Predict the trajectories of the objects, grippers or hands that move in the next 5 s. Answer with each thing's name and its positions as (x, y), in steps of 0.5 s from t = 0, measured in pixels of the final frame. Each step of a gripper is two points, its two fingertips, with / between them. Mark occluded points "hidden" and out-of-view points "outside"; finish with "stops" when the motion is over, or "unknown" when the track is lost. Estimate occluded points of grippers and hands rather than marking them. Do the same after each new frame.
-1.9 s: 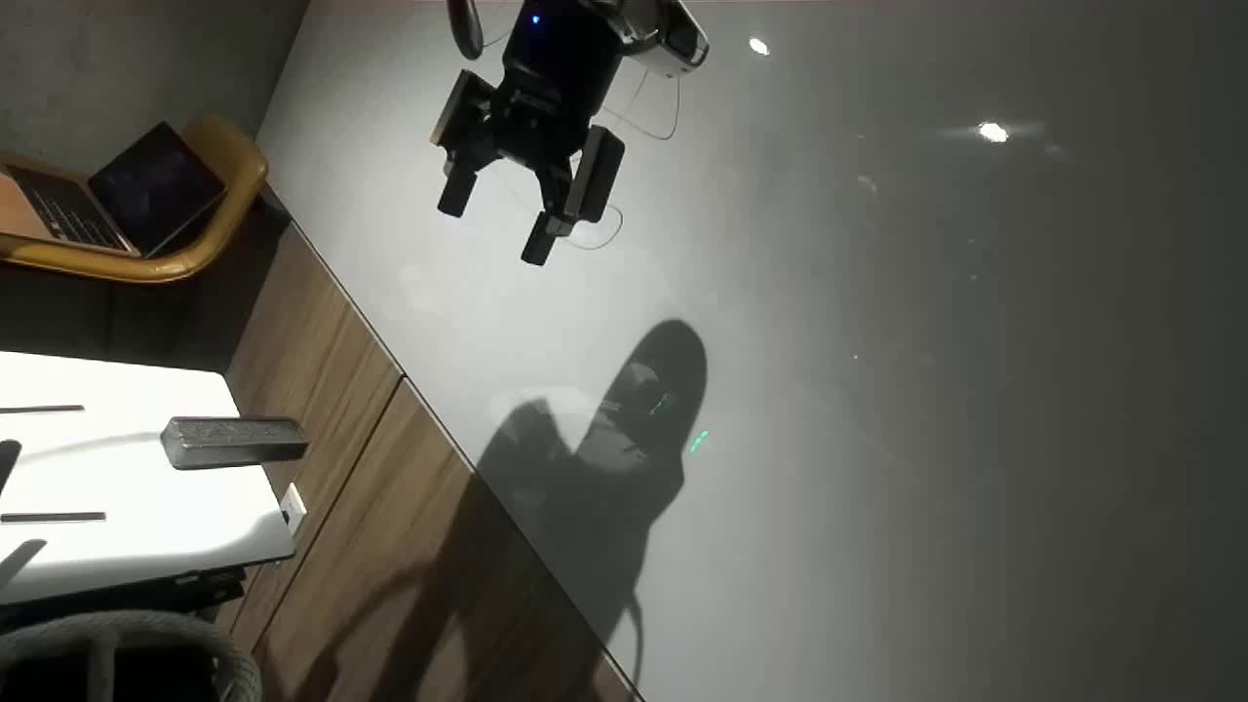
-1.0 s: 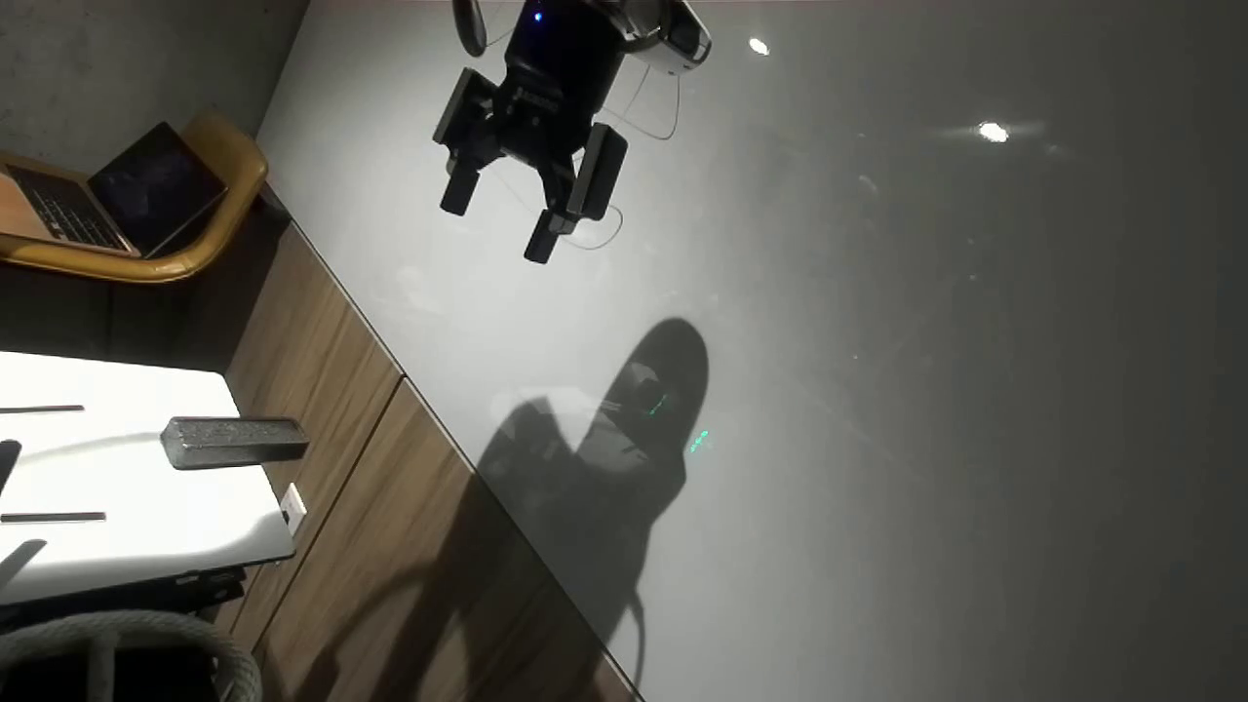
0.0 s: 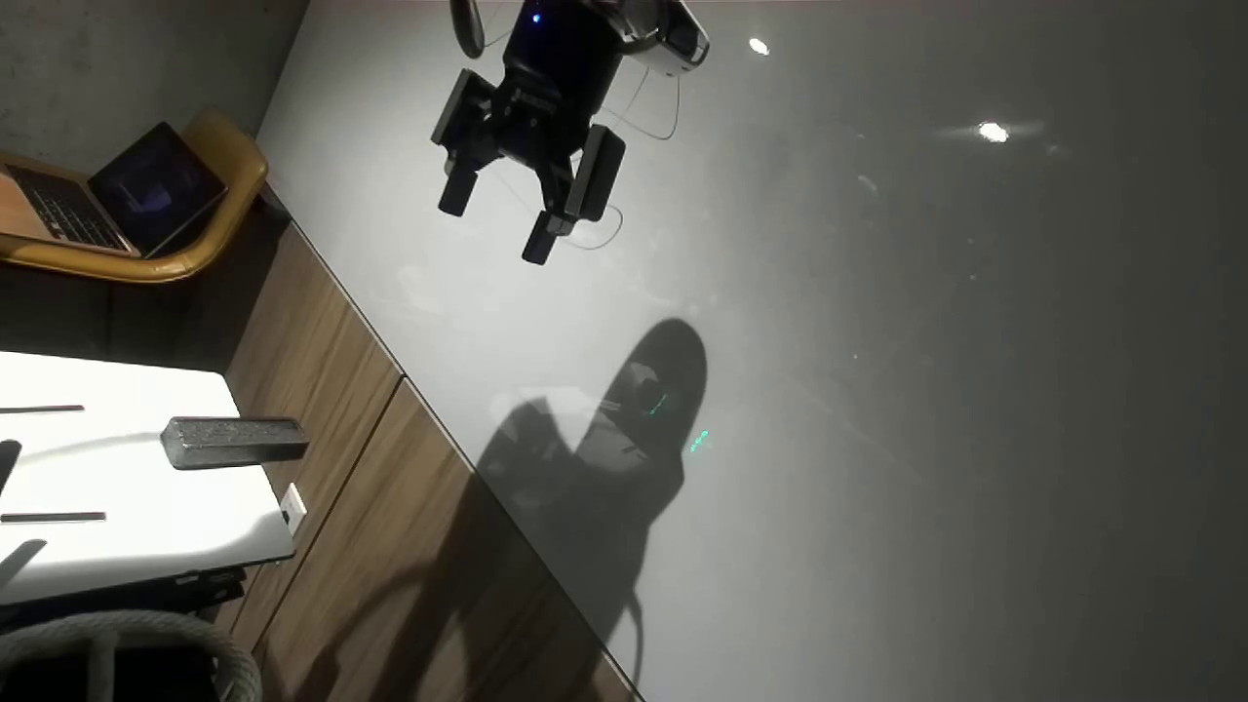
gripper: (531, 261)/(453, 217) (451, 249)/(378, 208) (331, 242)/(274, 206) (319, 277)/(279, 239) (304, 327)/(273, 286) (307, 325)/(276, 284) (302, 323)/(269, 283) (283, 307)/(248, 271) (266, 351)/(235, 310) (249, 381)/(219, 338) (241, 409)/(213, 363)

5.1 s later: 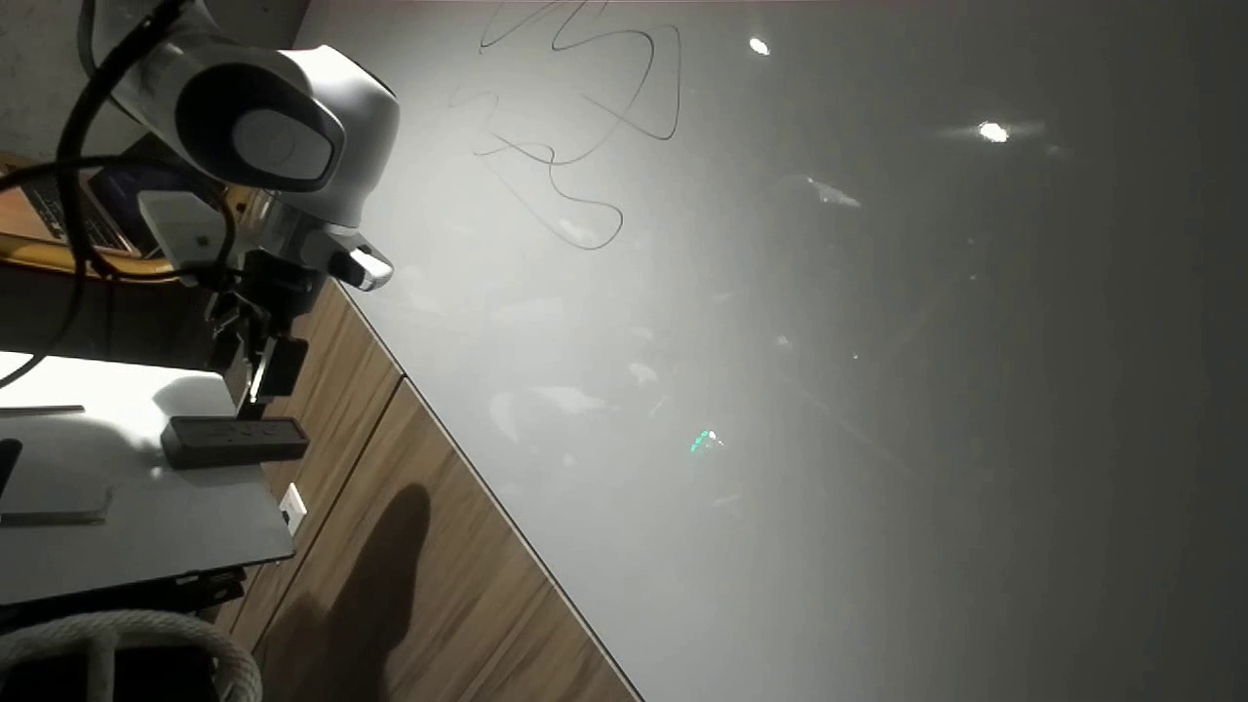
gripper: (247, 416)/(218, 369) (246, 435)/(213, 387) (257, 448)/(224, 400) (265, 456)/(231, 408) (261, 463)/(227, 414) (261, 444)/(227, 397) (242, 450)/(207, 402) (240, 448)/(205, 400) (237, 449)/(204, 403) (230, 452)/(201, 411) (224, 449)/(204, 420)

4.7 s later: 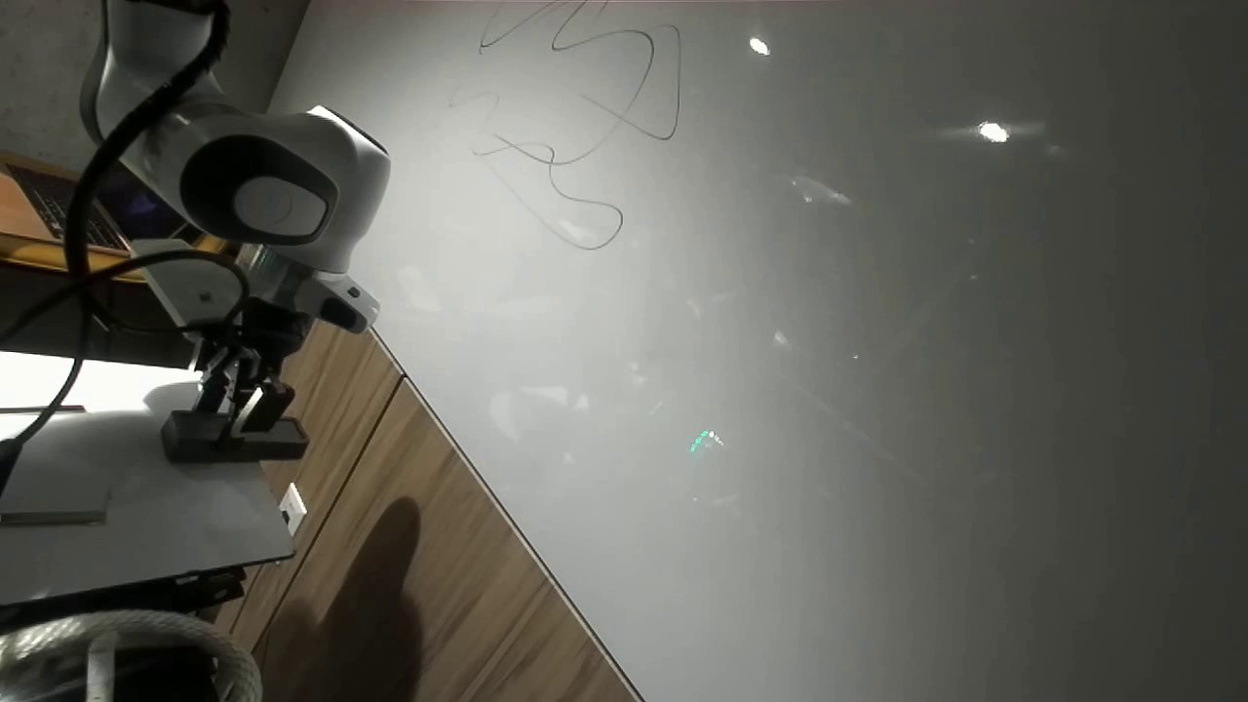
black whiteboard eraser: (234, 437) (244, 425) (286, 380) (380, 267) (453, 152) (476, 67) (524, 16) (510, 6) (503, 10) (543, 17) (583, 24)
gripper: (225, 450)/(203, 418) (224, 449)/(204, 420) (272, 396)/(249, 372) (387, 273)/(360, 258) (458, 154)/(431, 143) (480, 76)/(451, 67) outside/(514, 5) outside/(511, 9) (491, 22)/(467, 29) (499, 37)/(475, 42) (561, 37)/(536, 48)

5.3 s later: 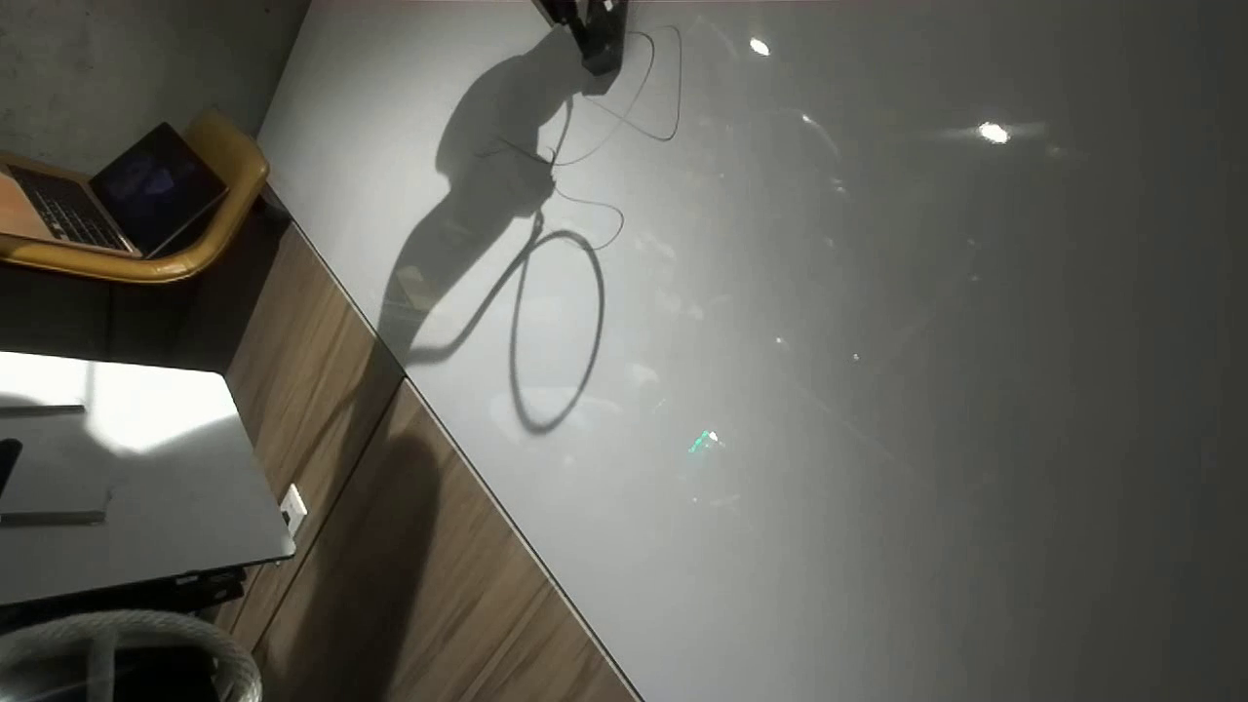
black whiteboard eraser: (605, 27) (689, 46) (712, 104) (710, 155) (671, 120) (598, 99) (588, 72) (613, 33) (633, 12) (636, 44) (639, 76)
gripper: (617, 33)/(590, 48) (730, 50)/(698, 69) (715, 105)/(683, 115) (725, 209)/(690, 208) (682, 140)/(650, 139) (609, 118)/(580, 117) (542, 99)/(515, 98) (578, 6)/(548, 10) (673, 12)/(640, 19) (694, 91)/(660, 96) (678, 137)/(644, 139)

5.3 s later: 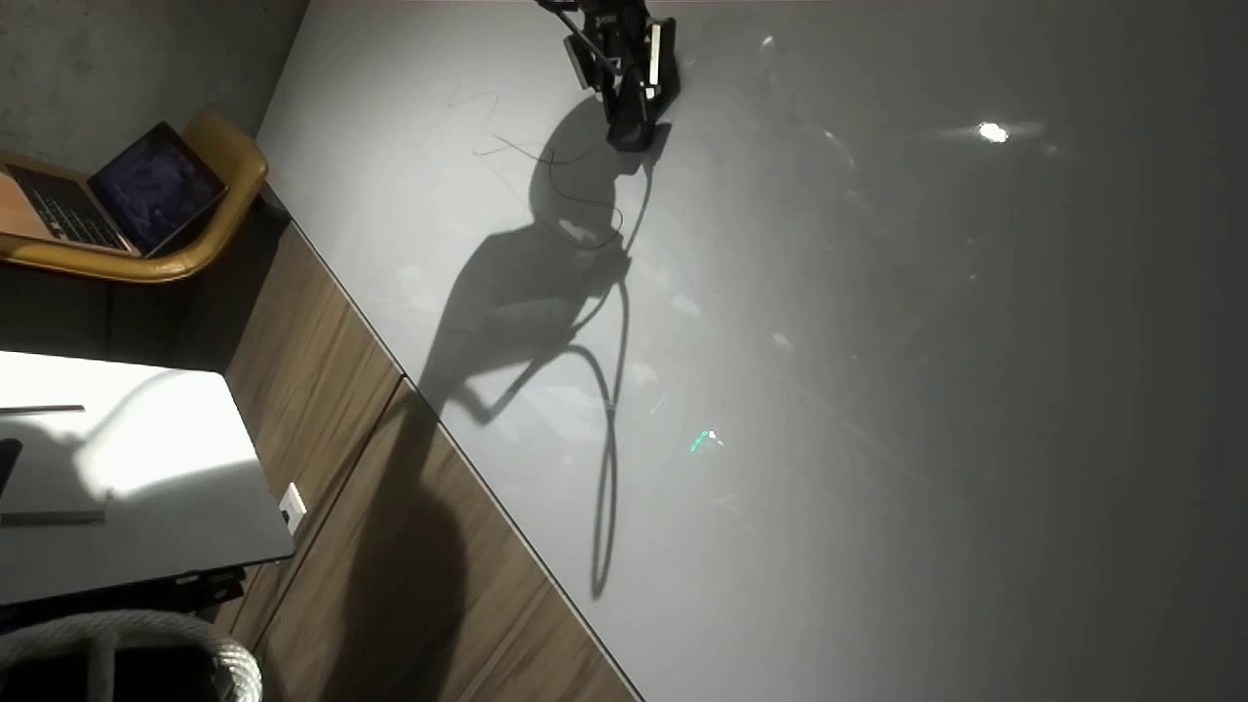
black whiteboard eraser: (642, 98) (599, 45) (570, 5) (584, 11) (619, 46) (654, 81) (638, 170) (611, 230) (579, 191) (531, 140) (489, 111)
gripper: (649, 120)/(616, 121) (591, 33)/(560, 37) (580, 7)/(549, 12) outside outside (684, 89)/(649, 93) (629, 219)/(598, 214) (621, 273)/(591, 264) (580, 220)/(552, 212) (535, 166)/(508, 158) (492, 132)/(466, 128)

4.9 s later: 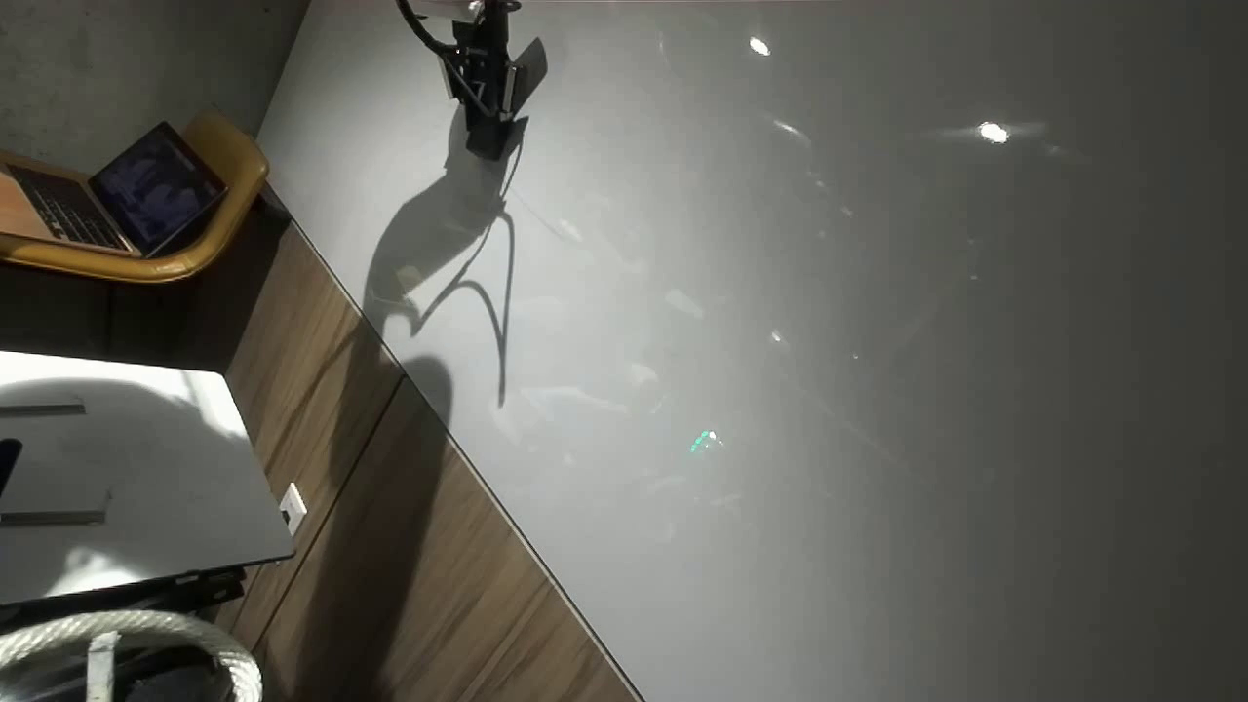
black whiteboard eraser: (499, 113) (462, 105) (465, 116) (477, 131) (528, 170) (607, 226) (604, 228) (524, 169) (461, 108) (449, 102) (450, 99)
gripper: (502, 138)/(476, 133) (466, 126)/(441, 122) (450, 123)/(426, 119) (471, 149)/(446, 145) (526, 197)/(501, 193) (623, 262)/(594, 258) (617, 282)/(588, 275) (518, 181)/(490, 178) (468, 127)/(441, 125) (453, 122)/(427, 118) (456, 123)/(431, 119)

